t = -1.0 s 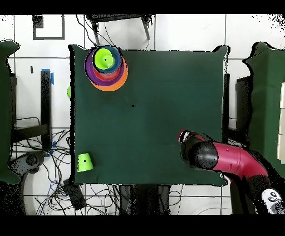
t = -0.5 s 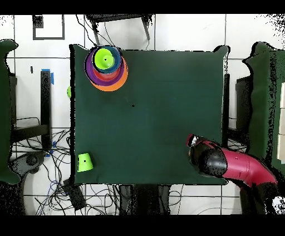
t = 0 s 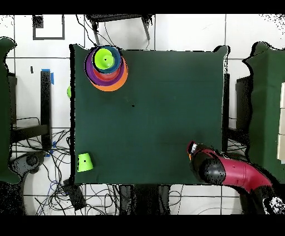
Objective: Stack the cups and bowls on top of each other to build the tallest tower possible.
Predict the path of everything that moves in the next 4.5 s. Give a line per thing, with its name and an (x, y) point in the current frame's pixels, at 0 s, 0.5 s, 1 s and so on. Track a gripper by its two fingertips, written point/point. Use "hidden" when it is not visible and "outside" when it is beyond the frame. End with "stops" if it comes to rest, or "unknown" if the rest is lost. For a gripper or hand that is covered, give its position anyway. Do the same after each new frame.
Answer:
robot gripper: (195, 161)/(202, 154) (189, 166)/(196, 158) (187, 170)/(194, 163) (188, 174)/(195, 166) (188, 175)/(195, 167) (188, 175)/(195, 167) (188, 175)/(195, 167) (190, 173)/(197, 165) stops

